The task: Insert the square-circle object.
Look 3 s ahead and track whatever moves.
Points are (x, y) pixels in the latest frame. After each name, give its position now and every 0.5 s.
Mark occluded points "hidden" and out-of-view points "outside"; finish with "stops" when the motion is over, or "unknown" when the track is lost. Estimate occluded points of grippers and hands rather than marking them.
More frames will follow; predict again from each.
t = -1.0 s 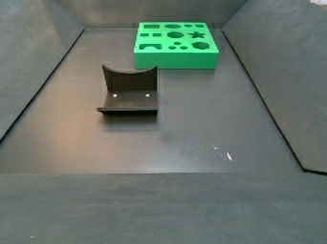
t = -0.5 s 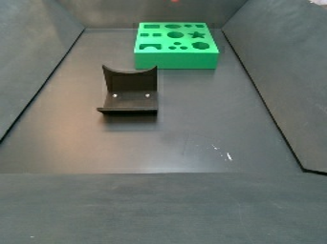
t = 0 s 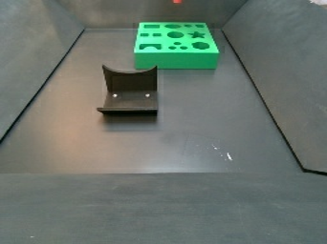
red square-circle peg: (177, 1) (183, 3) (186, 4) (189, 5) (197, 5) (196, 9) (195, 13)

